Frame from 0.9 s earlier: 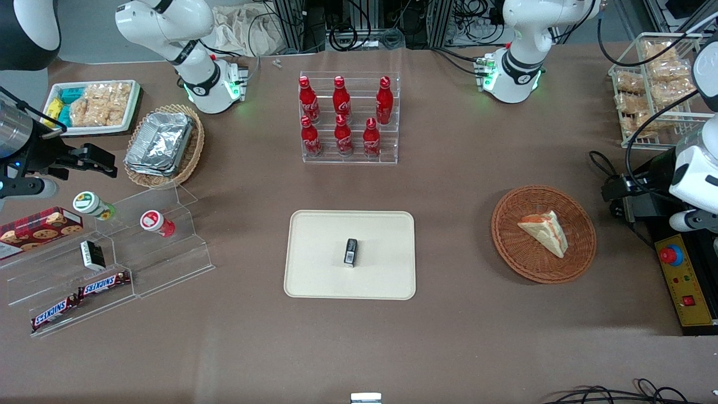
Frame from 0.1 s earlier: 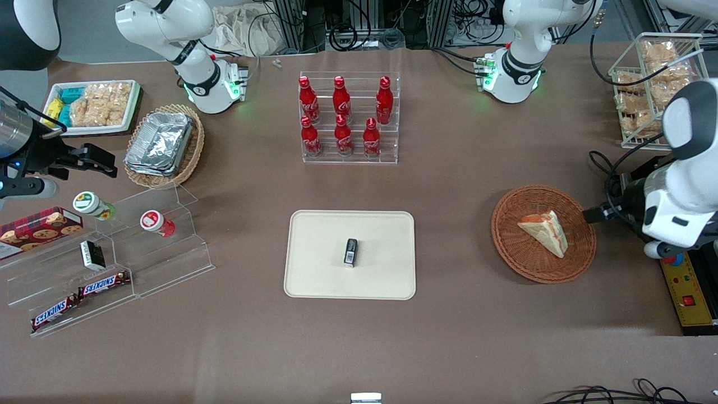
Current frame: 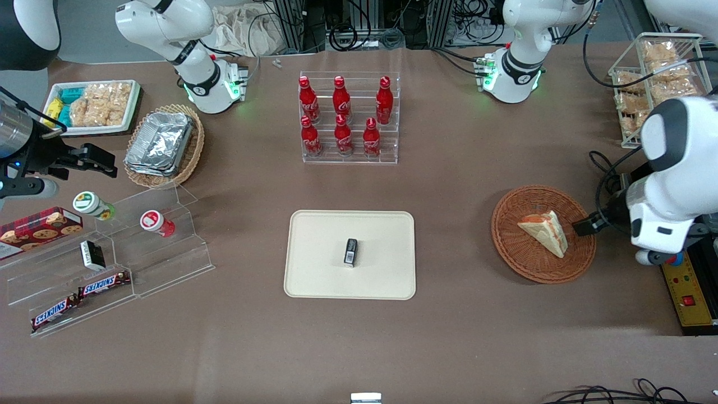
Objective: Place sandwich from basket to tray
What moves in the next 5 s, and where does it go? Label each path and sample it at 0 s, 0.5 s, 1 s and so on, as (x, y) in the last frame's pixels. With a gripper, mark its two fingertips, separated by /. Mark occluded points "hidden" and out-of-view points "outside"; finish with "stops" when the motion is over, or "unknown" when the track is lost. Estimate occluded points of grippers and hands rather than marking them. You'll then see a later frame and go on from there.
triangular sandwich: (545, 231) (545, 231) (545, 231) (545, 231) (550, 231) (555, 230) (568, 229) hidden hidden hidden hidden
gripper: (579, 234)/(610, 214) (559, 244)/(580, 220) (551, 242)/(569, 219) (548, 241)/(565, 219) (544, 243)/(559, 221) (553, 238)/(558, 230) (580, 230)/(586, 226) (532, 223)/(540, 220) (448, 222)/(456, 222) (406, 253)/(412, 253) (391, 253)/(402, 252)

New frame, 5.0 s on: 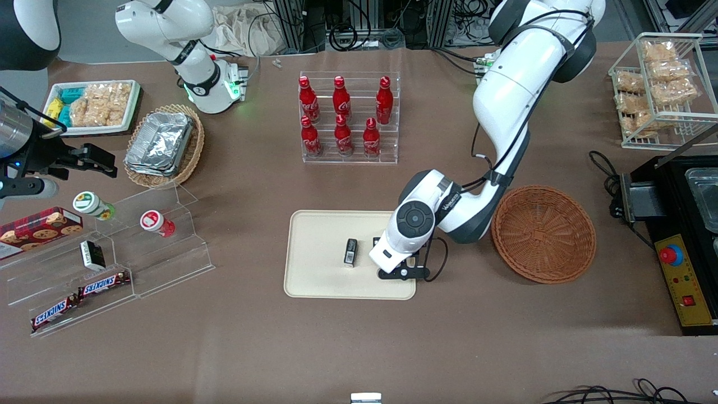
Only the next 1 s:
gripper: (390, 253)/(403, 252) (385, 257)/(418, 256) (445, 236)/(482, 233)

